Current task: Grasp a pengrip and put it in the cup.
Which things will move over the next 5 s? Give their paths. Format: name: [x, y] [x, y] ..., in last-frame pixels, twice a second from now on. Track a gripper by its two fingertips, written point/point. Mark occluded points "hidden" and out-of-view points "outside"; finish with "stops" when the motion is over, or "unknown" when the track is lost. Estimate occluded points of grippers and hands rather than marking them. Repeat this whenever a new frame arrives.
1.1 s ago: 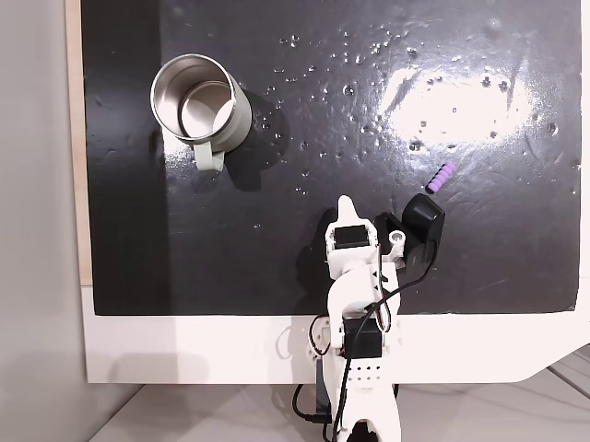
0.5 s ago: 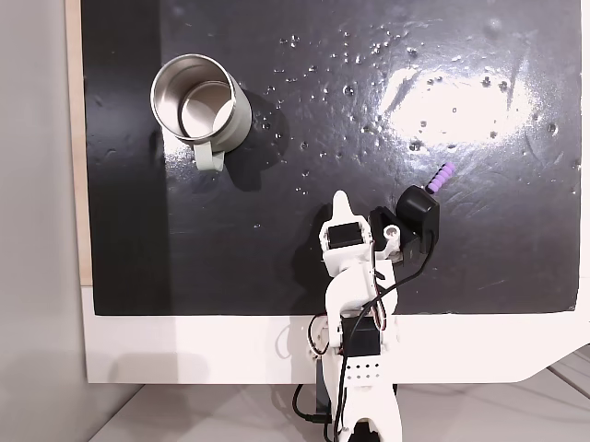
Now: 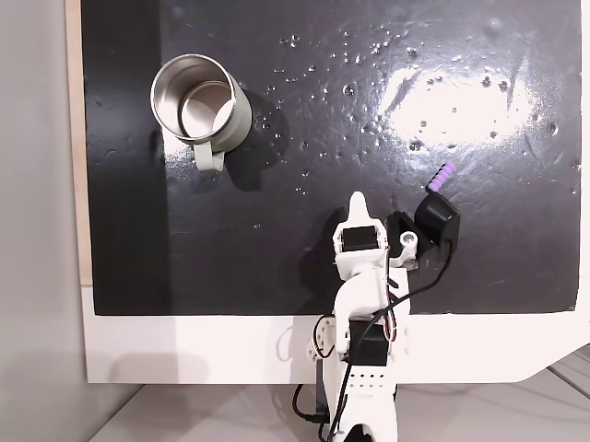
gripper: [367, 195]/[367, 195] [404, 192]/[404, 192] [434, 204]/[434, 204] [447, 203]/[447, 203] [469, 186]/[460, 176] [458, 185]/[435, 167] [446, 181]/[436, 174] [430, 174]/[430, 173] [354, 137]/[353, 136] [244, 117]/[243, 116] [199, 101]/[199, 99]

